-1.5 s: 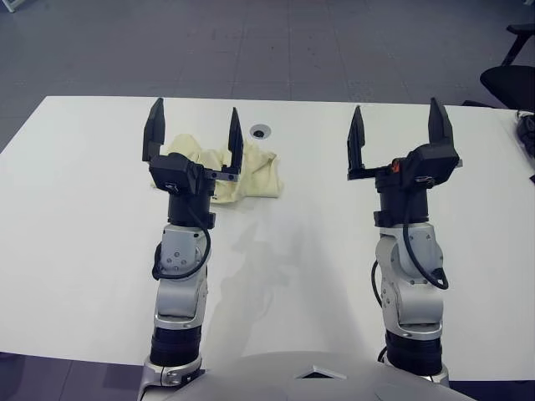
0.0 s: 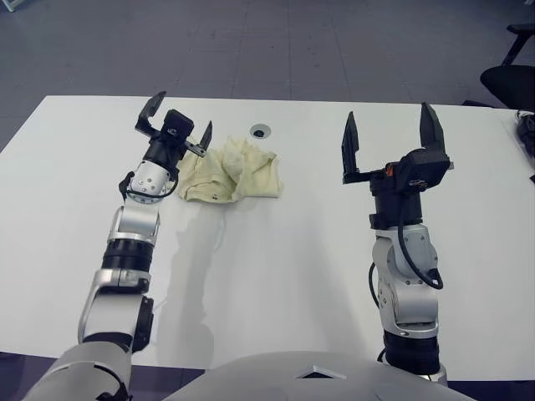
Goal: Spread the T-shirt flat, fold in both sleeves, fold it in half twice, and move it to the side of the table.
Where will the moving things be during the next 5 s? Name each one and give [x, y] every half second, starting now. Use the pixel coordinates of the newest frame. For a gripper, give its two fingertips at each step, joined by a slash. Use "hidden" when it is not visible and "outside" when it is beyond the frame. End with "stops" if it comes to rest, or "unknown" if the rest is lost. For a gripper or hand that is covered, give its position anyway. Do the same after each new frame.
pale yellow T-shirt: [222, 171] [232, 172] [274, 205] [304, 250] [303, 264] [299, 262] stops
left gripper: [166, 91]/[211, 120] [175, 120]/[205, 151] [220, 162]/[242, 196] [254, 201]/[274, 239] [249, 180]/[278, 225] [244, 187]/[262, 233] [251, 253]/[240, 294] [254, 260]/[244, 302] [262, 257]/[252, 298] [270, 253]/[261, 294] [261, 241]/[253, 283]
right gripper: [351, 111]/[424, 102] [345, 113]/[417, 104] [338, 112]/[413, 101] [343, 106]/[421, 97] [348, 101]/[426, 94] [346, 100]/[423, 92] [339, 100]/[416, 90] [334, 99]/[411, 88] [338, 96]/[416, 87] [342, 94]/[420, 87] [344, 94]/[422, 86]

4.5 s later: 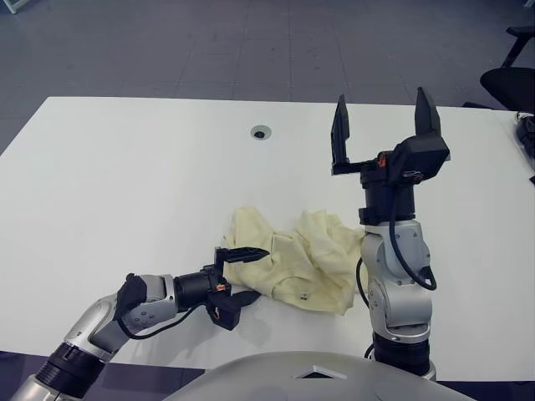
left gripper: [270, 253]/[261, 294] [261, 241]/[253, 283] [262, 251]/[254, 292] [258, 254]/[251, 294] [248, 244]/[240, 281] [249, 243]/[241, 279] [258, 248]/[249, 285] [267, 253]/[257, 292] [267, 261]/[258, 292] [263, 273]/[257, 288] [266, 278]/[260, 286]
right gripper: [342, 94]/[420, 87] [344, 94]/[422, 86] [344, 94]/[422, 86] [343, 94]/[422, 86] [343, 94]/[421, 85] [343, 93]/[422, 85] [343, 93]/[422, 84] [343, 92]/[423, 84] [343, 93]/[423, 84] [345, 92]/[424, 83] [346, 110]/[418, 94]

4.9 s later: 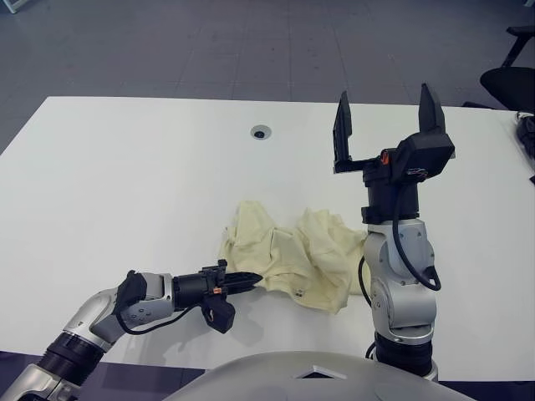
pale yellow T-shirt: [300, 259] [301, 260] [301, 261] [301, 261] [301, 261] [301, 261] [305, 255] [308, 284] [305, 284] [305, 217] [312, 152]
left gripper: [262, 277]/[257, 285] [279, 280]/[274, 290] [289, 282]/[284, 292] [293, 281]/[288, 292] [296, 281]/[292, 291] [296, 281]/[292, 291] [266, 246]/[264, 254] [247, 322]/[247, 329] [254, 309]/[252, 317] [262, 221]/[261, 226] [263, 154]/[264, 160]
right gripper: [345, 91]/[425, 83] [347, 184]/[391, 139] [358, 267]/[360, 215] [368, 326]/[337, 289] [353, 313]/[339, 296] [352, 306]/[344, 299] [384, 256]/[378, 247] [393, 338]/[388, 329] [357, 333]/[357, 325] [332, 251]/[335, 245] [357, 164]/[358, 159]

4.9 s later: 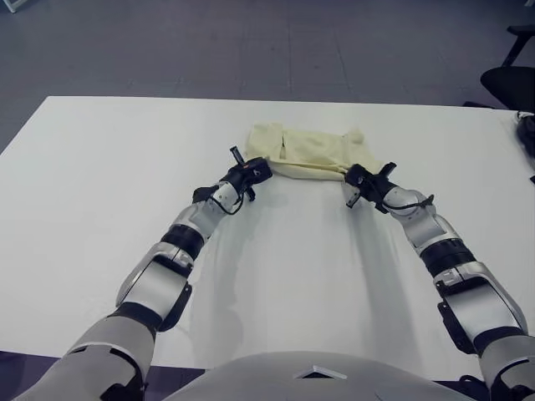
pale yellow T-shirt: [309, 154] [322, 144] [311, 191] [299, 239] [293, 268] [296, 268] [300, 259] [303, 250] stops
left gripper: [269, 160]/[270, 165] [241, 134]/[240, 140] [239, 211]/[236, 221] [236, 288]/[232, 303] [240, 307]/[234, 338] [249, 223]/[258, 264] [255, 177]/[273, 214] [266, 170]/[283, 205] [267, 151]/[290, 189] [187, 122]/[222, 170] [187, 194]/[194, 238]
right gripper: [344, 176]/[347, 171] [405, 117]/[404, 109] [393, 207]/[390, 193] [381, 298]/[375, 278] [373, 320]/[370, 288] [384, 287]/[384, 242] [386, 284]/[391, 237] [365, 218]/[389, 173] [336, 169]/[379, 140] [354, 133]/[410, 113] [361, 133]/[418, 113]

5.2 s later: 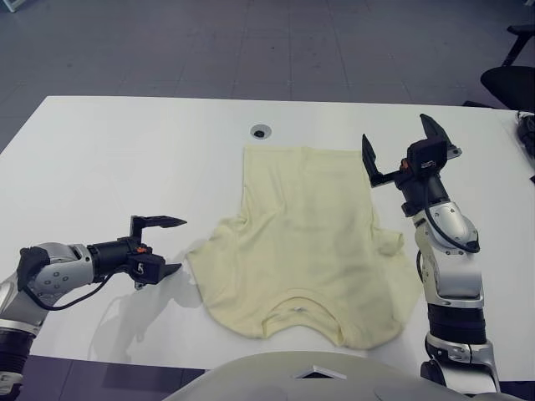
pale yellow T-shirt: [303, 250] [303, 250] [303, 250] [303, 250] [307, 250] [311, 250] [315, 250] stops
left gripper: [187, 222]/[182, 265] [191, 225]/[188, 258] [194, 243]/[191, 259] [193, 254]/[191, 258] [213, 244]/[210, 249] [237, 239]/[233, 244] [269, 247]/[266, 252] [283, 245]/[279, 253] [284, 202]/[288, 230] [257, 157]/[279, 193] [219, 134]/[264, 167]
right gripper: [364, 134]/[420, 114] [361, 134]/[420, 112] [363, 132]/[423, 110] [362, 132]/[423, 109] [359, 134]/[419, 111] [355, 136]/[413, 113] [345, 136]/[402, 112] [343, 134]/[400, 110] [347, 143]/[404, 115] [373, 190]/[407, 155] [410, 260]/[407, 217]

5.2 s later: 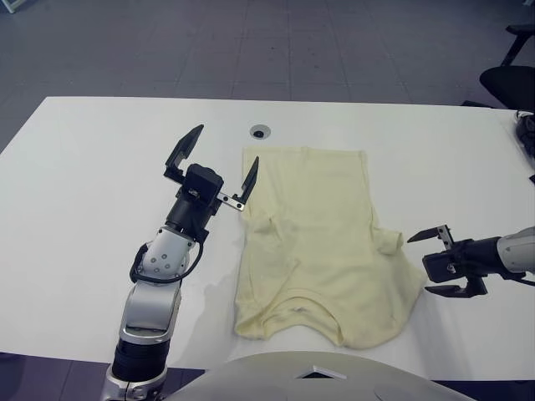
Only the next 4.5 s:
pale yellow T-shirt: [317, 250] [317, 250] [317, 250] [313, 249] [308, 247] stops
left gripper: [203, 124]/[257, 156] [203, 126]/[256, 157] [209, 130]/[258, 164] [218, 137]/[263, 173] [227, 140]/[269, 178] [237, 143]/[277, 183] [246, 152]/[283, 194] [251, 221]/[271, 273] [255, 277]/[260, 336] [256, 291]/[258, 350]
right gripper: [425, 288]/[407, 241] [420, 280]/[409, 257] [416, 274]/[411, 267] [400, 264]/[395, 258] [372, 255]/[367, 250] [342, 259]/[340, 253] [327, 266]/[323, 247] [342, 304]/[350, 261] [363, 341]/[365, 295] [372, 355]/[360, 316]

